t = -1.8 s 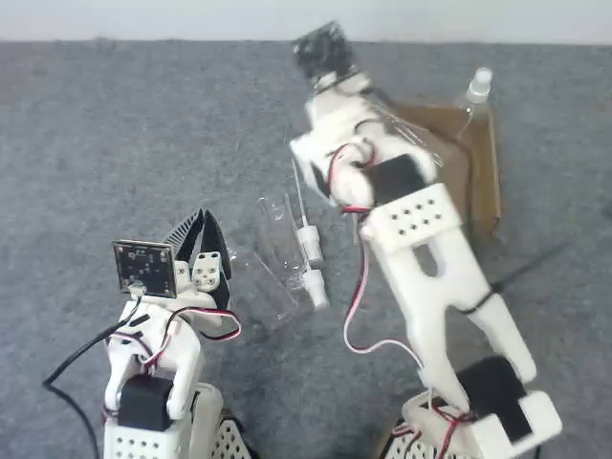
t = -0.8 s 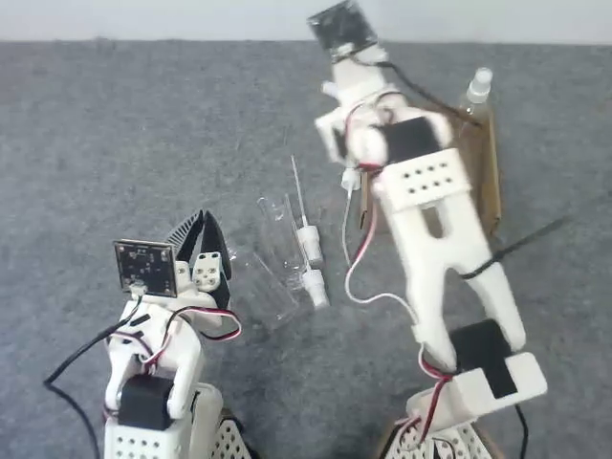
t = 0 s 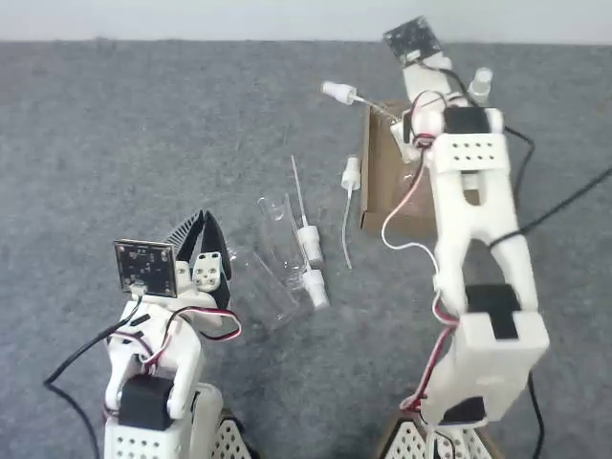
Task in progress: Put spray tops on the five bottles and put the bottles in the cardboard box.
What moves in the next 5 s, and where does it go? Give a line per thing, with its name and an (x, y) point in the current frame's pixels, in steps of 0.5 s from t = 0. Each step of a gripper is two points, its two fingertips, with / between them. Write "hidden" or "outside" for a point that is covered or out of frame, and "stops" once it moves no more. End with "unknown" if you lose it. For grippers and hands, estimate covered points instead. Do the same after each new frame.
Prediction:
white spray top with tube: (368, 105) (368, 105) (369, 102) (367, 95) (354, 100) (332, 131) (313, 145) (313, 101) stops
clear plastic bottle: (418, 167) hidden hidden hidden hidden hidden hidden (419, 183) stops
left gripper: (201, 209)/(208, 210) (203, 209)/(209, 210) (203, 209)/(209, 210) (203, 209)/(209, 210) (203, 209)/(209, 210) (203, 209)/(209, 210) (203, 208)/(209, 209) (211, 193)/(220, 194) (259, 144)/(272, 146) (284, 118)/(302, 121) (291, 110)/(314, 114)
right gripper: (416, 146)/(438, 141) (400, 144)/(417, 137) (399, 138)/(411, 131) (394, 128)/(403, 121) (374, 128)/(384, 121) (341, 150)/(351, 142) (341, 167)/(355, 159) (455, 176)/(481, 169) (502, 222)/(526, 220) (516, 244)/(540, 245) (513, 247)/(536, 248)

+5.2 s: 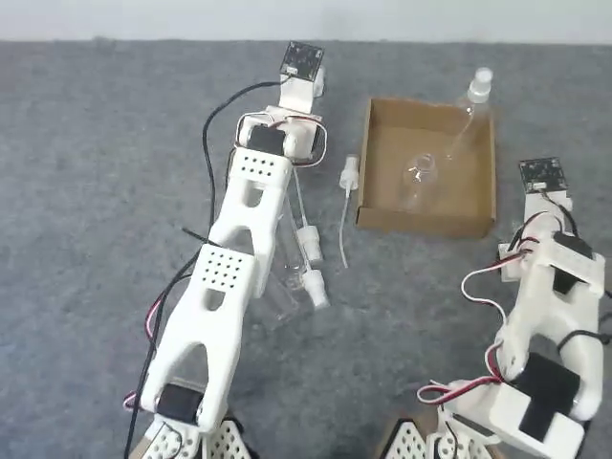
white spray top with tube: (313, 101) (313, 101) (306, 104) (254, 116) (158, 132) (154, 169) (151, 186) (150, 189) (152, 187) (157, 195) (165, 215)
left gripper: (294, 107)/(318, 111) (302, 102)/(318, 105) (299, 100)/(311, 104) (250, 109)/(258, 116) (157, 124)/(165, 132) (150, 160)/(161, 166) (149, 169)/(163, 174) (153, 160)/(168, 165) (156, 156)/(172, 161) (157, 166)/(174, 171) (165, 185)/(182, 190)

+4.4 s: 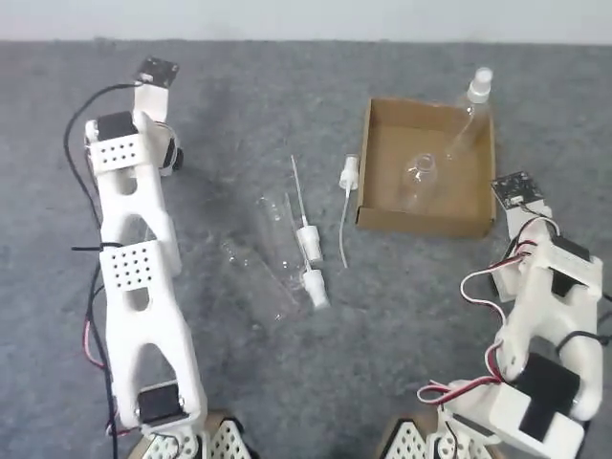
white spray top with tube: (156, 191) (164, 211) (172, 231) (180, 251) (188, 265) (191, 271) (191, 271) (191, 271) (197, 235) (203, 200) (209, 164)
clear plastic bottle: (419, 183) (419, 183) (419, 183) (419, 183) hidden hidden hidden (413, 186) (407, 202) (402, 218) (396, 234)
left gripper: (156, 163)/(172, 167) (163, 181)/(180, 186) (171, 200)/(188, 205) (178, 219)/(196, 224) (186, 222)/(204, 226) (190, 224)/(208, 228) (190, 224)/(208, 228) (190, 224)/(208, 228) (193, 189)/(215, 193) (195, 154)/(221, 158) (197, 119)/(228, 123)
right gripper: (510, 257)/(535, 251) (511, 250)/(537, 244) (512, 242)/(540, 237) (514, 234)/(543, 229) (432, 191)/(469, 180) (391, 170)/(437, 161) (387, 181)/(434, 169) (383, 175)/(429, 164) (379, 193)/(423, 180) (374, 210)/(416, 196) (369, 228)/(409, 212)

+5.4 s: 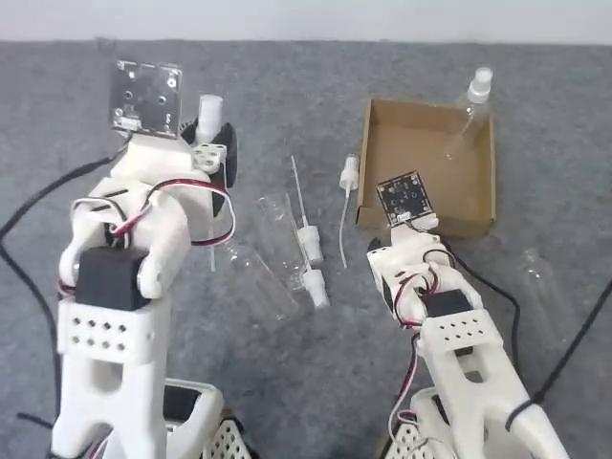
white spray top with tube: (209, 164) (221, 145) (125, 120) (162, 136) (198, 151) (188, 133) (172, 176) (162, 208) (165, 215) (168, 223) (169, 226)
clear plastic bottle: (397, 244) (390, 231) (287, 261) (287, 264) (288, 267) (288, 268) (287, 278) (387, 244) hidden hidden hidden
left gripper: (197, 119)/(228, 123) (206, 100)/(239, 105) (84, 80)/(129, 72) (128, 99)/(165, 90) (171, 117)/(202, 108) (160, 110)/(189, 98) (146, 150)/(172, 138) (135, 175)/(162, 167) (139, 183)/(166, 176) (143, 191)/(169, 184) (144, 194)/(171, 187)
right gripper: (373, 239)/(412, 223) (366, 234)/(404, 213) (261, 265)/(295, 237) (264, 273)/(298, 244) (267, 281)/(301, 252) (269, 284)/(302, 254) (272, 293)/(304, 264) (372, 252)/(406, 232) (368, 261)/(402, 241) (363, 270)/(397, 250) (362, 272)/(395, 252)

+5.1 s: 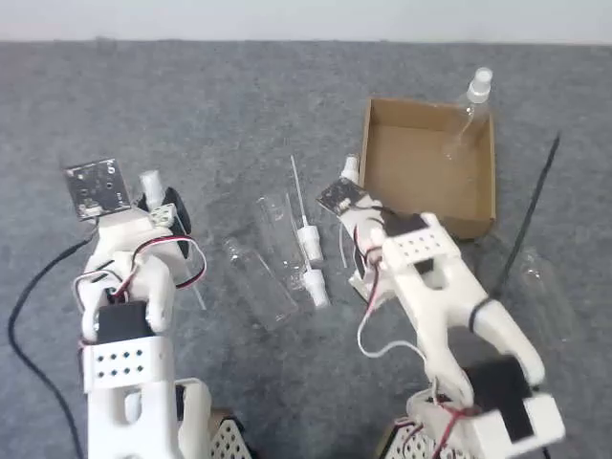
white spray top with tube: (169, 227) (169, 227) (169, 229) (162, 215) (155, 201) (140, 178) (121, 150) (145, 144) (157, 144) (165, 146) (177, 150)
clear plastic bottle: hidden hidden hidden hidden hidden hidden (269, 271) (257, 261) (256, 261) (258, 264) (259, 266)
left gripper: (144, 194)/(171, 187) (144, 194)/(171, 187) (145, 196)/(172, 189) (137, 182)/(165, 174) (129, 167)/(157, 158) (108, 143)/(143, 133) (80, 112)/(123, 101) (108, 102)/(146, 93) (121, 101)/(157, 91) (130, 101)/(164, 92) (144, 106)/(177, 97)
right gripper: (361, 273)/(395, 252) (355, 282)/(388, 261) (354, 283)/(387, 262) (351, 271)/(384, 250) (348, 259)/(382, 238) (307, 264)/(340, 239) (240, 280)/(274, 249) (238, 275)/(270, 239) (239, 276)/(270, 239) (240, 278)/(271, 242) (242, 280)/(273, 244)

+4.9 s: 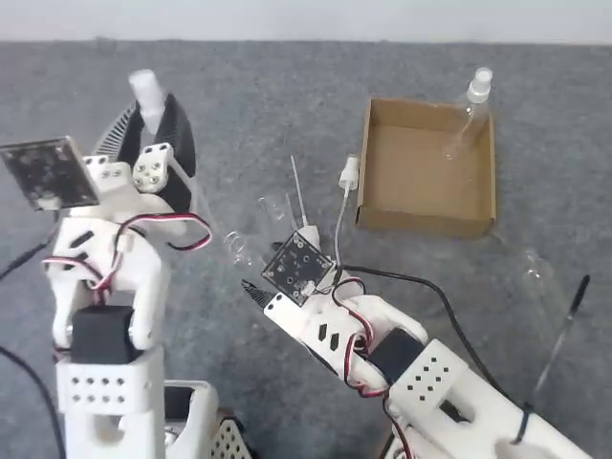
white spray top with tube: (171, 147) (203, 161) (230, 195) (237, 206) (234, 196) (248, 210) (258, 217) (289, 153) (259, 132) (273, 151) (334, 115)
clear plastic bottle: (259, 266) (259, 266) (261, 260) (262, 249) (261, 240) (264, 241) (266, 241) (297, 187) (272, 170) (281, 189) (335, 152)
left gripper: (137, 101)/(170, 93) (175, 125)/(206, 115) (208, 165)/(239, 161) (213, 177)/(246, 174) (200, 158)/(234, 154) (198, 158)/(221, 156) (206, 160)/(222, 160) (223, 197)/(253, 197) (244, 209)/(296, 230) (248, 209)/(306, 235) (244, 210)/(305, 227)
right gripper: (242, 280)/(273, 244) (242, 280)/(273, 244) (243, 275)/(273, 238) (242, 262)/(277, 230) (240, 254)/(278, 227) (241, 253)/(279, 226) (243, 252)/(281, 226) (272, 190)/(317, 171) (247, 175)/(292, 152) (254, 190)/(305, 164) (307, 147)/(361, 128)

